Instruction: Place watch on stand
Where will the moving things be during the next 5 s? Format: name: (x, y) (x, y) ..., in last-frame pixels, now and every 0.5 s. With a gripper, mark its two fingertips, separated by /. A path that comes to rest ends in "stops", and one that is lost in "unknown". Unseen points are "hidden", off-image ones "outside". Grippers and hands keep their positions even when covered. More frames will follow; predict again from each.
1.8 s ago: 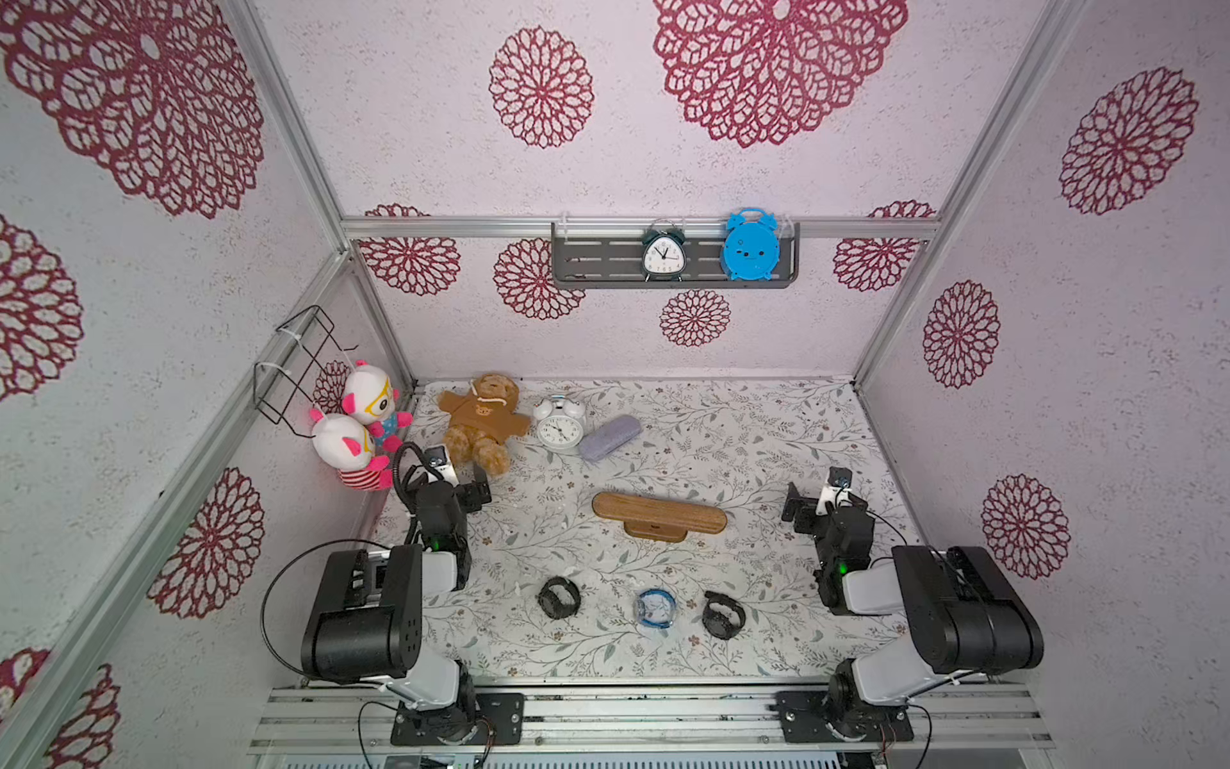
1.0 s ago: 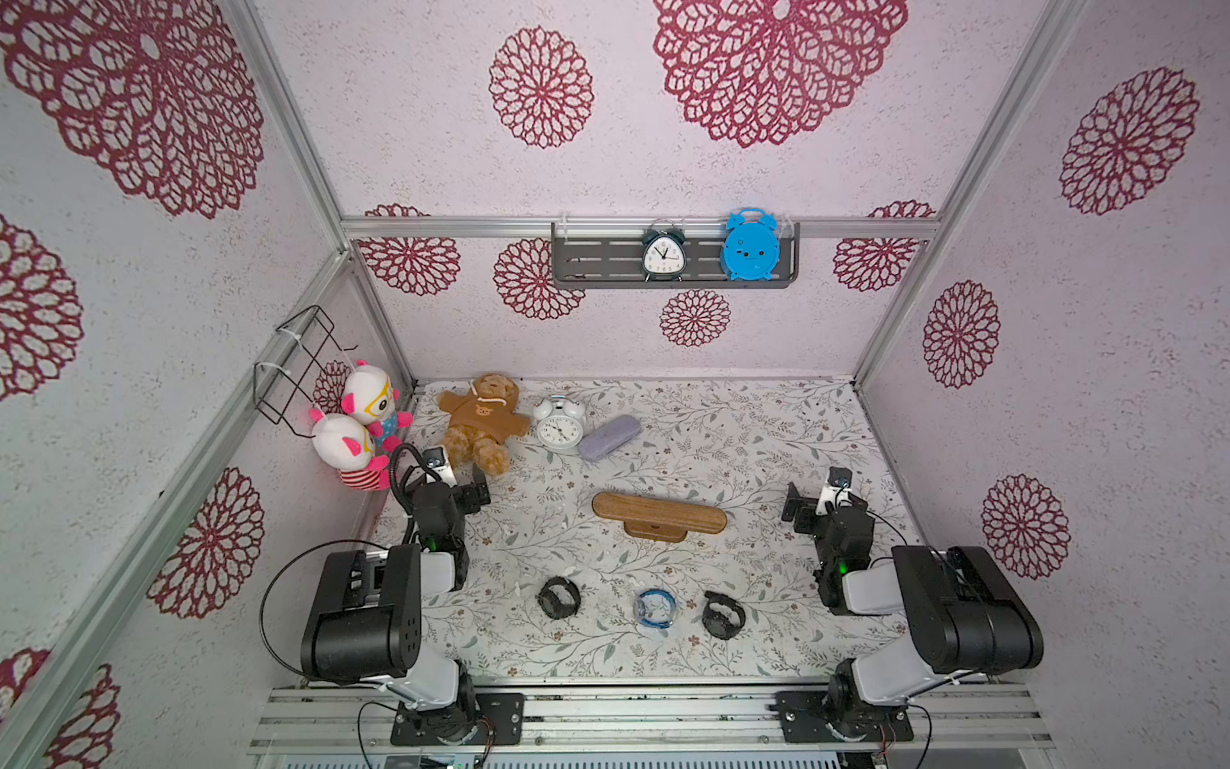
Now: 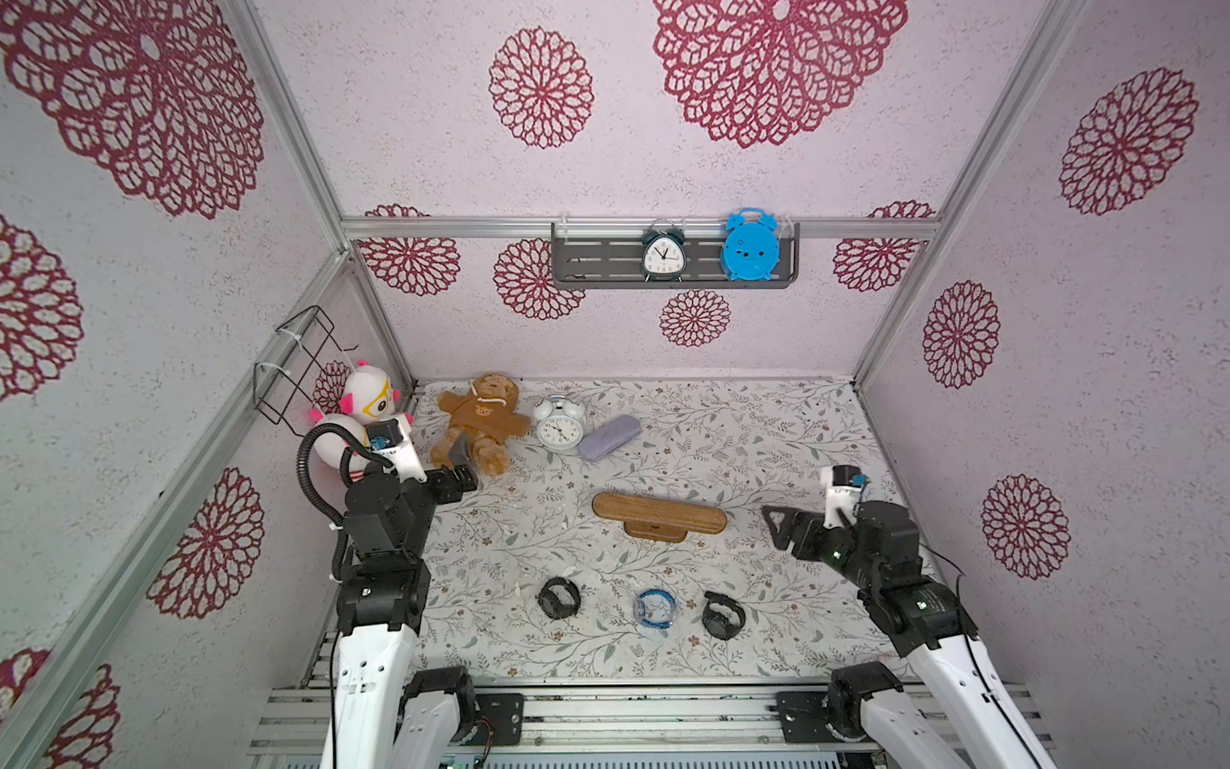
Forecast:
robot's left gripper: (407, 445)/(464, 436) (475, 498)/(526, 495) (480, 504)/(530, 501) (477, 505)/(528, 501) (480, 506)/(531, 503) (483, 508)/(533, 504) (484, 508)/(534, 504) (487, 509)/(537, 506) stops
robot's right gripper: (763, 511)/(797, 516) (718, 603)/(748, 603) (708, 616)/(734, 610) (713, 630)/(734, 622) (715, 630)/(733, 621) (709, 626)/(725, 617) stops

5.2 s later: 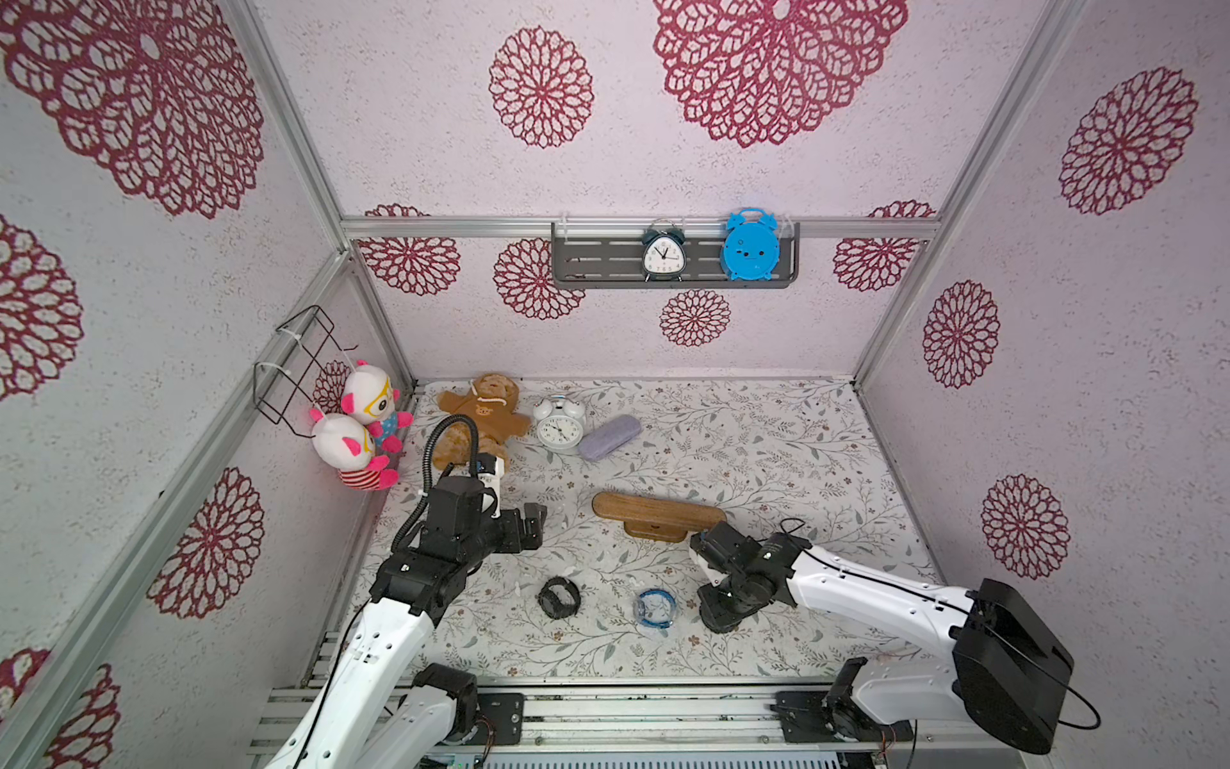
black wristwatch: (719, 609) (724, 598) (739, 564) (745, 532) (737, 525) (733, 523) (730, 525) (728, 521) (727, 521) (728, 502) (728, 512)
robot's left gripper: (496, 511)/(545, 510) (497, 512)/(546, 511) (489, 497)/(540, 501) (524, 472)/(568, 502) (575, 467)/(597, 514) (598, 477)/(609, 523) (611, 484)/(616, 524) (611, 495)/(612, 525) (612, 492)/(613, 518) (612, 491)/(613, 517) (608, 511)/(608, 537)
robot's right gripper: (706, 617)/(719, 611) (711, 612)/(718, 609) (731, 567)/(738, 567) (741, 525)/(746, 528) (733, 522)/(736, 523) (730, 523)/(734, 525) (728, 526)/(732, 528) (727, 522)/(731, 523) (723, 523)/(727, 524) (727, 501)/(731, 502) (728, 507)/(732, 507)

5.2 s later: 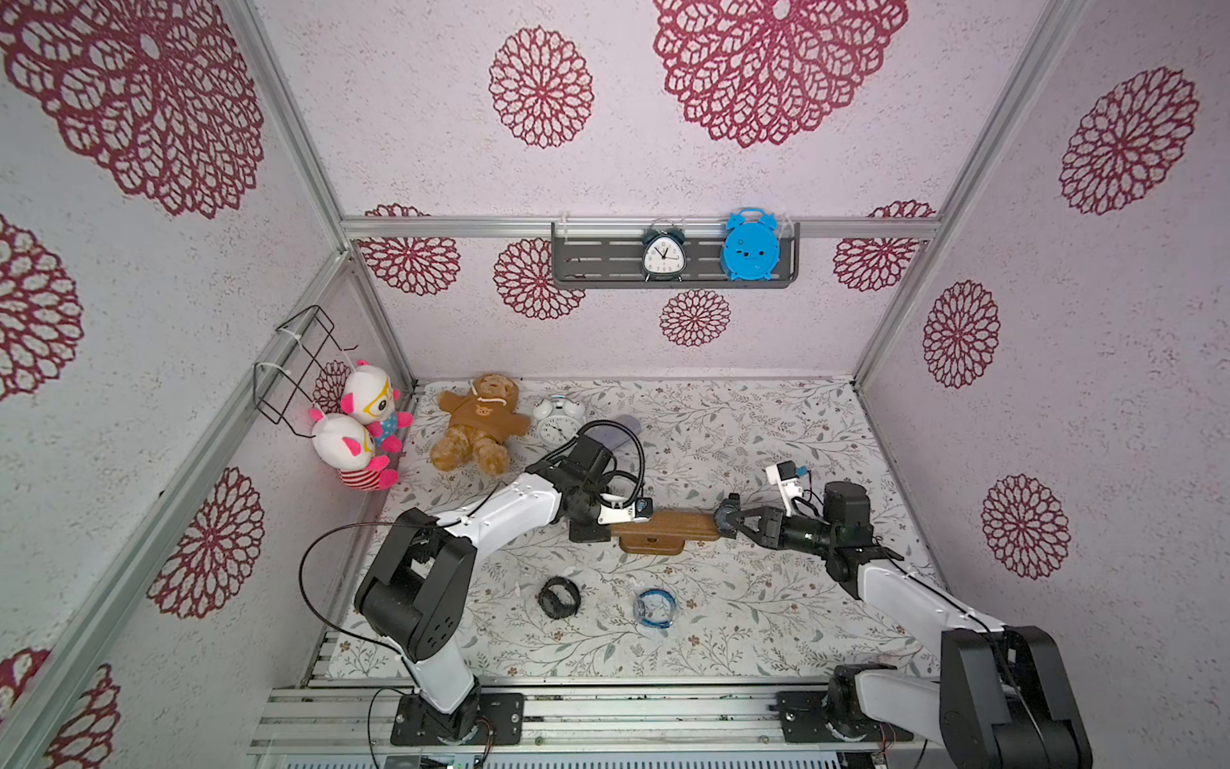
black wristwatch: (728, 515) (720, 523) (711, 527) (689, 525) (677, 525) stops
robot's left gripper: (607, 511)/(607, 538) (603, 512)/(602, 538) (603, 512)/(603, 538) (604, 512)/(603, 538) (605, 511)/(604, 537) (604, 501)/(603, 544) (597, 495)/(599, 544) (566, 505)/(579, 557) (548, 530)/(567, 582) (542, 538)/(564, 588) (542, 539)/(563, 589)
robot's right gripper: (728, 518)/(731, 518) (726, 525)/(729, 526) (711, 529)/(714, 529) (689, 522)/(692, 522) (682, 512)/(691, 512) (711, 503)/(726, 502) (723, 512)/(740, 511) (694, 550)/(711, 545) (646, 604)/(666, 595) (627, 603)/(645, 596) (633, 611)/(649, 604)

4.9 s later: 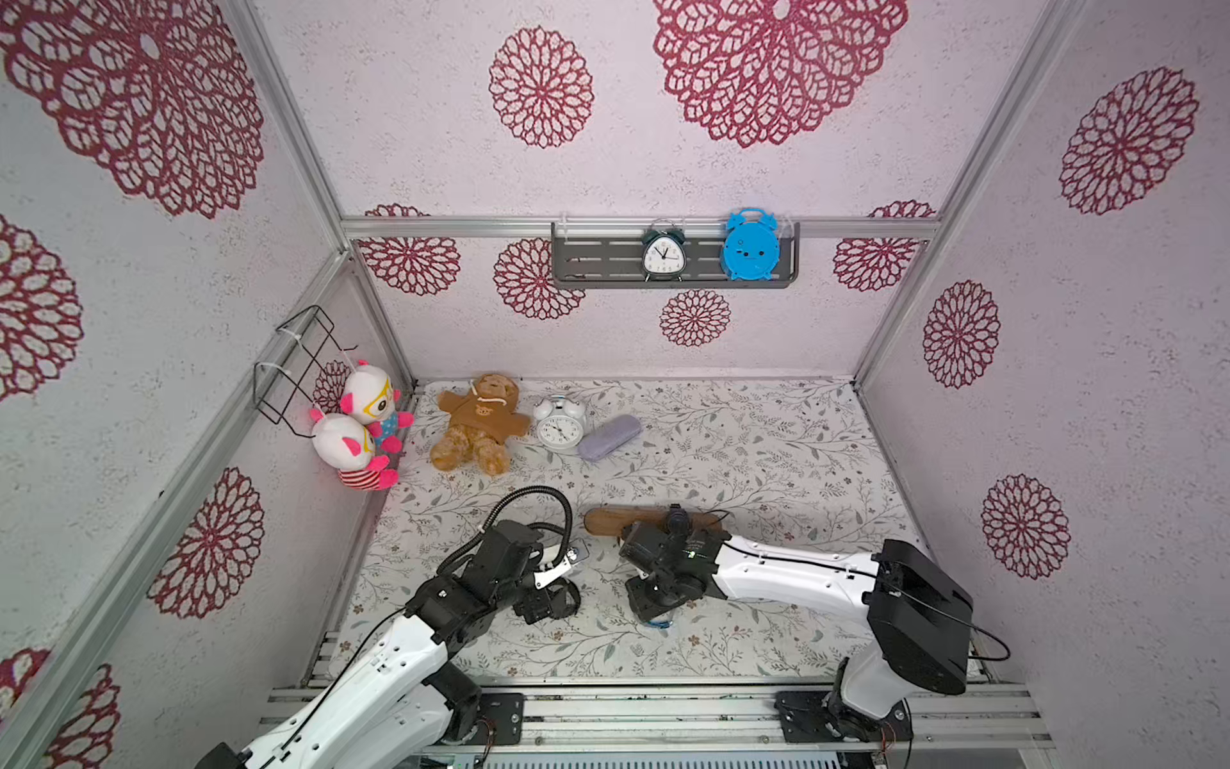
blue wristwatch: (655, 609) (657, 609) (657, 608) (660, 607) (665, 601) (684, 577) (740, 529) (732, 528) (724, 527) (720, 527) (714, 525)
robot's left gripper: (542, 538)/(564, 589) (542, 539)/(564, 590) (544, 540)/(566, 591) (544, 540)/(566, 591) (544, 541)/(566, 592) (545, 542)/(566, 593) (562, 528)/(578, 579) (584, 506)/(596, 556) (595, 505)/(602, 545) stops
robot's right gripper: (632, 608)/(649, 601) (636, 614)/(650, 608) (635, 609)/(649, 603) (639, 606)/(652, 600) (647, 602)/(654, 599) (665, 563)/(672, 562) (737, 520)/(742, 522) (729, 518)/(733, 519) (720, 522)/(723, 522) (716, 525)/(718, 524) (711, 523)/(714, 521)

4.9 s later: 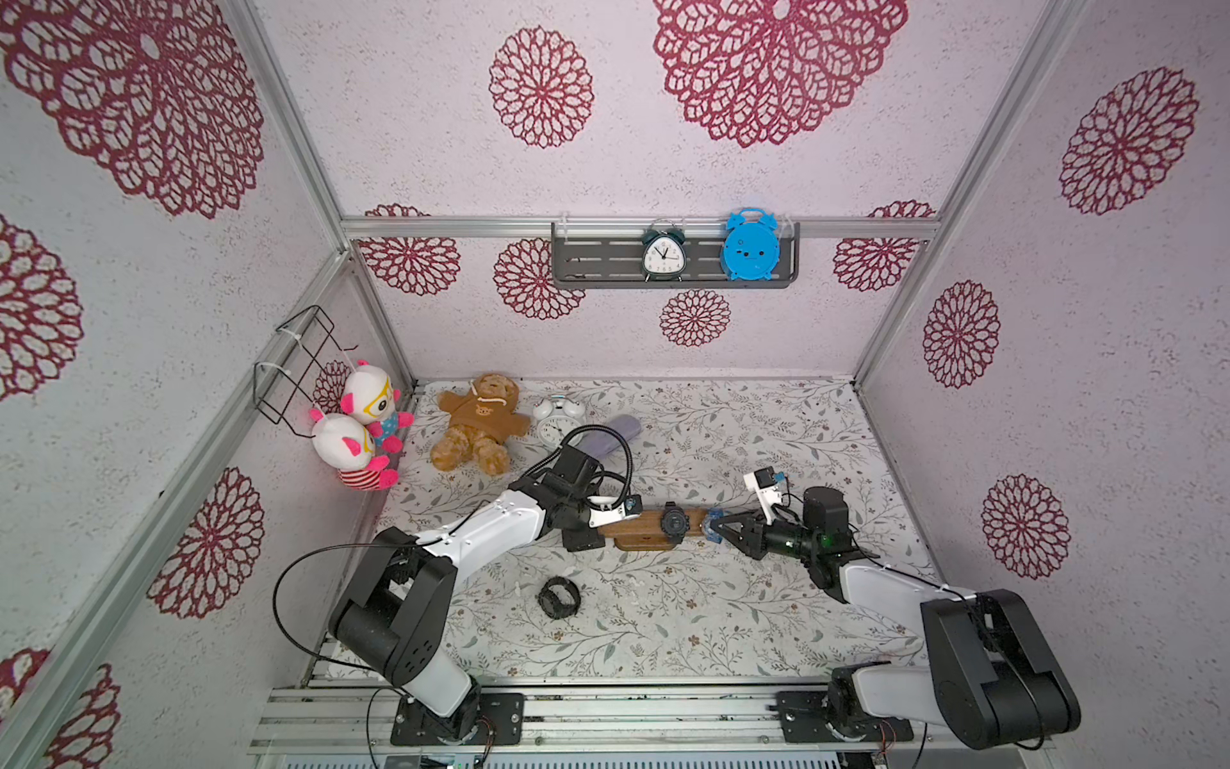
blue wristwatch: (715, 525) (707, 523) (699, 511) (693, 508) stops
robot's left gripper: (597, 505)/(601, 540) (595, 508)/(598, 537) (597, 504)/(600, 531) (598, 502)/(601, 528) (598, 498)/(600, 526) (591, 487)/(596, 534) (545, 440)/(575, 486) (443, 474)/(509, 488) (415, 513)/(482, 509) (502, 512)/(545, 555) (531, 560)/(537, 600)
robot's right gripper: (711, 524)/(714, 522) (705, 523)/(707, 521) (699, 513)/(701, 510) (692, 513)/(695, 508) (691, 510)/(704, 496) (700, 493)/(722, 481) (714, 484)/(745, 478) (638, 521)/(672, 500) (574, 607)/(606, 575) (642, 566)/(687, 537) (746, 527)/(802, 517)

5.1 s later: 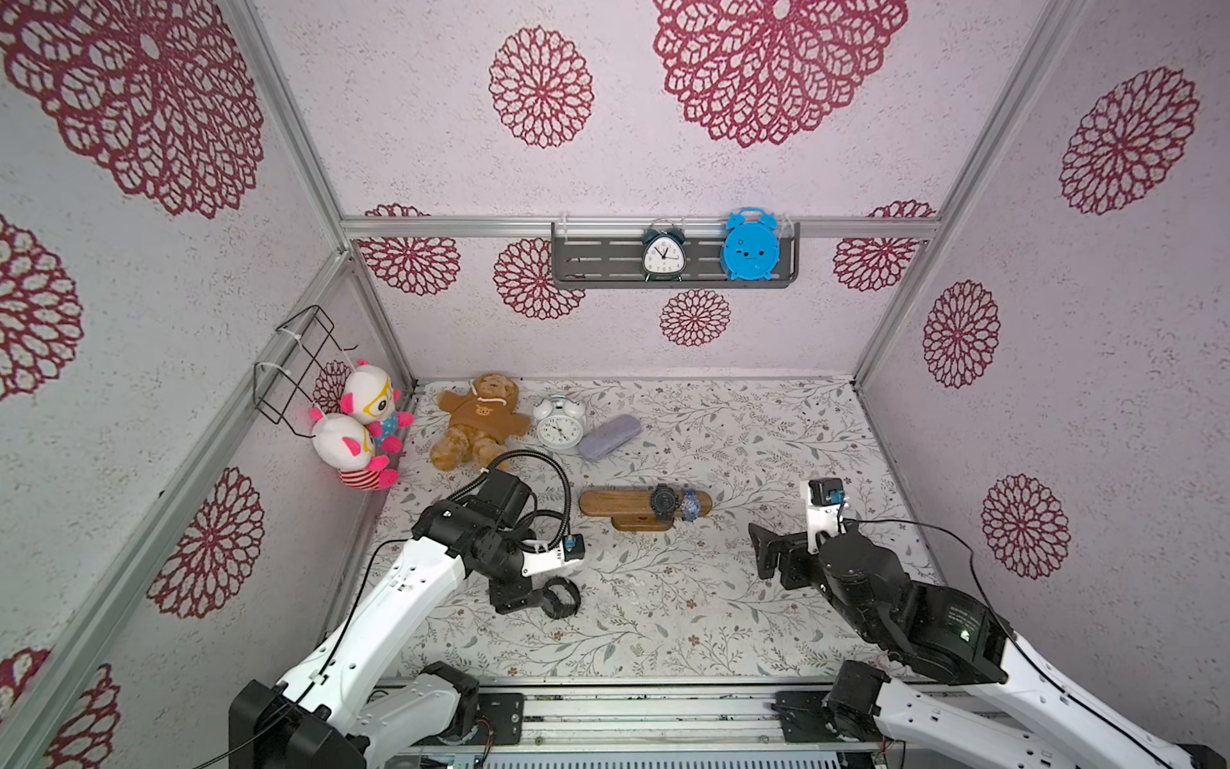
black wristwatch: (559, 598) (559, 598) (559, 598) (559, 598) (554, 602) (548, 570) (541, 536) (535, 502) (542, 496) (550, 496) (556, 500)
robot's left gripper: (537, 565)/(541, 605) (546, 579)/(539, 625) (562, 580)/(553, 618) (559, 593)/(550, 625) (553, 603)/(547, 625) (552, 611)/(551, 620) (537, 530)/(543, 536) (533, 502)/(539, 503) (542, 504)/(547, 503) (546, 496)/(551, 495) (554, 506)/(558, 506)
robot's right gripper: (747, 529)/(803, 519) (736, 544)/(790, 531) (739, 549)/(793, 537) (740, 551)/(794, 539) (746, 555)/(799, 543) (747, 556)/(799, 545) (739, 555)/(792, 543) (736, 547)/(789, 534) (742, 549)/(795, 537) stops

